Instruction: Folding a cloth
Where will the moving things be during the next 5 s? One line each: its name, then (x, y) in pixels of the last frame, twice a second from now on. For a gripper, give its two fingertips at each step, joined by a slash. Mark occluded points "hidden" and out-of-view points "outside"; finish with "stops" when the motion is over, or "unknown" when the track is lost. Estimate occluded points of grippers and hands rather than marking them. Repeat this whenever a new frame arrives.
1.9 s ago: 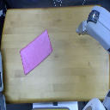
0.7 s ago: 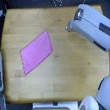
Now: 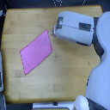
pink cloth: (36, 52) (36, 52) (36, 52) (36, 52) (36, 52) (37, 52) (38, 53) (38, 52) (41, 51) (46, 48) (44, 48)
robot gripper: (51, 34)/(54, 37) (45, 36)/(48, 39) (42, 36)/(45, 38) (41, 35)/(44, 38) (39, 35)/(43, 37) (42, 37)/(45, 39) (45, 39)/(47, 40) (46, 39)/(47, 40) (48, 38)/(49, 38) (52, 33)/(53, 34) (46, 34)/(47, 34)

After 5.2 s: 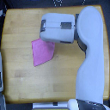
pink cloth: (43, 48) (41, 50) (39, 51) (38, 50) (38, 50) (38, 50) (38, 50) (37, 50) stops
robot gripper: (44, 34)/(45, 35) (37, 39)/(38, 40) (32, 40)/(33, 41) (30, 38)/(31, 39) (29, 37)/(31, 39) (28, 37)/(32, 39) (28, 36)/(32, 39) (28, 28)/(33, 32) (30, 7)/(34, 11) outside outside

